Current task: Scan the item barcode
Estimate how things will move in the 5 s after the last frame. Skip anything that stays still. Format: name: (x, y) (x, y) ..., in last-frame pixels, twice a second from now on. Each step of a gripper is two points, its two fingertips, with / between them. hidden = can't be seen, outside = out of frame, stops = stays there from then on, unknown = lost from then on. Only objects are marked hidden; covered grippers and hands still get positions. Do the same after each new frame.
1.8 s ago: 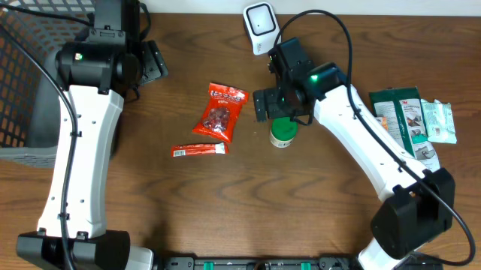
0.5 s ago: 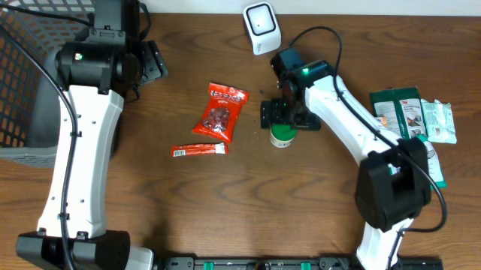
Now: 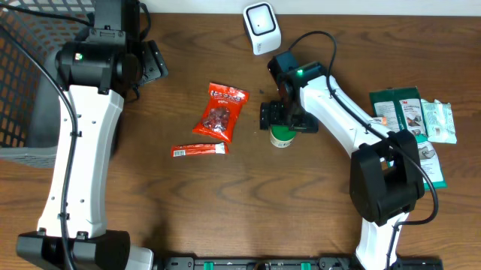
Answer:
small jar with green lid: (283, 133) (283, 133) (283, 133) (282, 117) hidden hidden hidden hidden hidden hidden (401, 94)
robot's right gripper: (265, 128)/(299, 131) (267, 131)/(296, 134) (271, 134)/(292, 135) (270, 118)/(291, 117) (272, 61)/(297, 57) (256, 16)/(281, 11) outside outside (259, 2)/outside (305, 26)/(332, 23) (383, 84)/(408, 89)

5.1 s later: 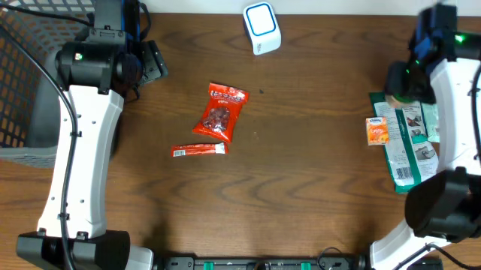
small jar with green lid: (401, 94) (404, 111) (408, 129) (410, 136) stops
robot's left gripper: (118, 73)/(154, 61) (118, 73)/(154, 61) (118, 73)/(154, 61) (118, 73)/(154, 61) (118, 73)/(154, 61) (128, 74)/(169, 59) (190, 105)/(191, 105) (220, 126)/(222, 126) (214, 119)/(218, 119) (210, 120)/(213, 120) (207, 120)/(211, 120)
robot's right gripper: (391, 93)/(415, 100) (401, 126)/(422, 136) (393, 128)/(426, 144) (363, 86)/(392, 102) (254, 91)/(283, 90) (246, 108)/(275, 107) (260, 103)/(288, 105) (270, 107)/(298, 109) (266, 105)/(293, 108) (245, 115)/(269, 116) (229, 116)/(244, 118)

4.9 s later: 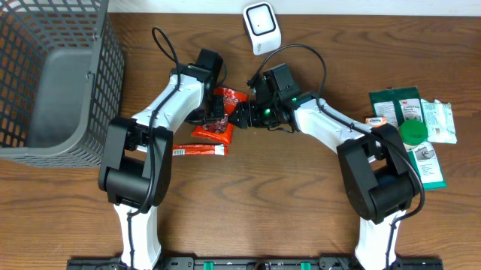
red snack bag: (220, 115) (219, 115) (221, 115) (257, 108) (306, 103) (298, 116) (291, 126) (285, 134) stops
robot's left gripper: (207, 120)/(211, 120) (207, 120)/(211, 120) (207, 120)/(209, 120) (182, 86)/(200, 84) (176, 90)/(194, 87) (176, 91)/(194, 88) (175, 91)/(194, 88) (234, 101)/(235, 101) (275, 125)/(276, 125) (265, 134)/(266, 134) (264, 109)/(265, 109)
robot's right gripper: (229, 119)/(246, 119) (216, 115)/(232, 117) (223, 116)/(223, 116) (258, 111)/(258, 111) (329, 111)/(329, 111) (289, 127)/(290, 126) (258, 127)/(275, 119) (298, 118)/(298, 118) (289, 146)/(289, 146) (293, 157)/(293, 157) (290, 148)/(291, 148)

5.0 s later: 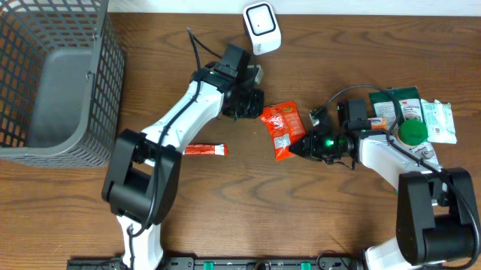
red snack bag: (286, 130) (288, 131) (286, 133) (280, 130) (282, 130) (283, 127) (284, 127) (281, 130) (282, 130) (279, 131) (275, 132)
robot's left gripper: (264, 109)/(265, 109) (293, 120)/(294, 120) (289, 120)/(292, 120) (272, 105)/(277, 105) (266, 139)/(271, 140) (261, 128)/(267, 129) (255, 125)/(261, 126) (255, 125)/(262, 126) (256, 127)/(263, 127) stops
robot's right gripper: (290, 148)/(291, 148) (289, 136)/(291, 136) (282, 155)/(282, 155) (292, 124)/(300, 123) (300, 130)/(305, 130) (282, 163)/(290, 164) (304, 122)/(311, 123) (284, 153)/(293, 154) (299, 139)/(311, 144) (289, 132)/(297, 136) (279, 138)/(285, 140)

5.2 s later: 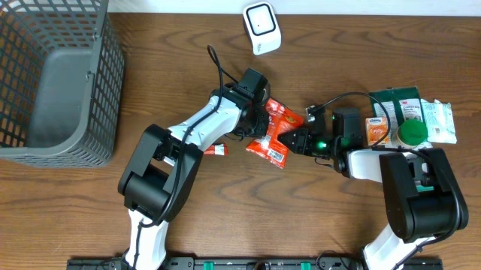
red snack bag: (276, 133) (275, 133) (282, 121) (290, 106) hidden hidden hidden (249, 3) (249, 7) stops
robot's left gripper: (258, 132)/(265, 133) (256, 134)/(262, 135) (250, 121)/(256, 122) (194, 78)/(205, 76) (143, 74)/(170, 65) stops
robot's right gripper: (278, 138)/(284, 139) (278, 136)/(283, 137) (278, 129)/(278, 129) (289, 120)/(289, 120) (286, 59)/(286, 59) (255, 7)/(255, 7) outside (244, 7)/(244, 7) (243, 17)/(243, 17) (240, 20)/(240, 20) (243, 14)/(243, 14)

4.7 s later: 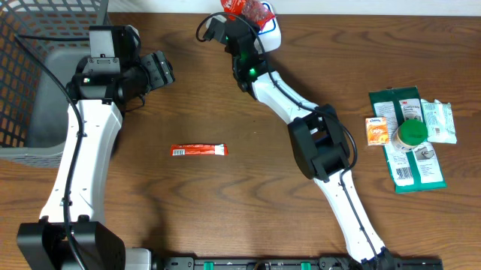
red snack bag: (247, 9) (246, 9) (245, 9) (249, 6) (261, 15) (302, 76) (325, 130) (333, 134) (336, 134) (349, 136) (347, 134)
robot's right gripper: (242, 18)/(242, 18) (241, 17)/(241, 17) (243, 24)/(243, 24) (244, 13)/(244, 13) outside (299, 45)/(299, 45) (324, 123)/(324, 123) (324, 128)/(345, 125) (291, 128)/(304, 127) (309, 137)/(327, 136) (223, 136)/(235, 124)

